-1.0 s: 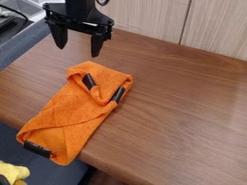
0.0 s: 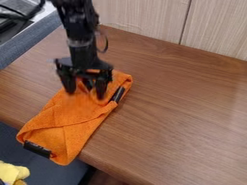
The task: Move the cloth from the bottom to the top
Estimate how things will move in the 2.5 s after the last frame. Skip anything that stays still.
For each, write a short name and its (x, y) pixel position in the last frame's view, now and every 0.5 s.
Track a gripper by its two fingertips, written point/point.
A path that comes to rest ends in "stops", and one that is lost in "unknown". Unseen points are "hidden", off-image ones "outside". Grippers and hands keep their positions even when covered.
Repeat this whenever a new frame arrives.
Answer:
orange cloth with black tape: (76, 112) (78, 109) (88, 89) (97, 74) stops
black robot gripper: (71, 93)/(100, 99) (72, 97)/(99, 101) (84, 80)/(110, 82) (91, 64)/(116, 66) (86, 50)/(113, 52) (81, 37)/(110, 39)

